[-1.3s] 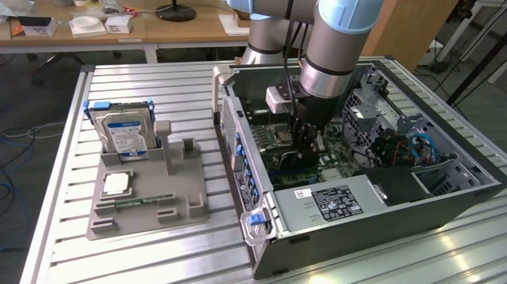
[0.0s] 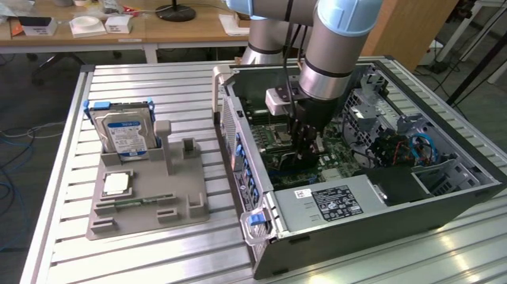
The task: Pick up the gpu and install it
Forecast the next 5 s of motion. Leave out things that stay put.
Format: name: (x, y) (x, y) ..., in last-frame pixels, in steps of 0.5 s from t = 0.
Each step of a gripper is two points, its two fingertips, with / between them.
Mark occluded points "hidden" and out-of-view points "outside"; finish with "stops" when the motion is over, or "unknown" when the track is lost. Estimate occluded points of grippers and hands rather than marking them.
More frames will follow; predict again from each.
gripper: (293, 157)/(296, 163) (293, 157)/(296, 163) (292, 156)/(297, 165) (291, 152)/(299, 168) (291, 145)/(302, 168) (292, 140)/(305, 165) (293, 137)/(306, 161) (293, 136)/(307, 160) (294, 139)/(305, 159) (296, 144)/(302, 156) (297, 148)/(300, 152)

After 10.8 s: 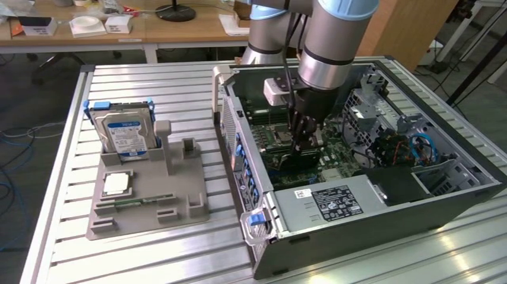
gripper: (294, 155)/(294, 155) (294, 155)/(294, 156) (294, 155)/(294, 155) (295, 151)/(295, 151) (290, 150)/(290, 151) (284, 150)/(284, 150) (275, 151)/(275, 151) (272, 151)/(272, 151) (270, 149)/(270, 149) (267, 147)/(267, 147) (264, 146)/(264, 147)

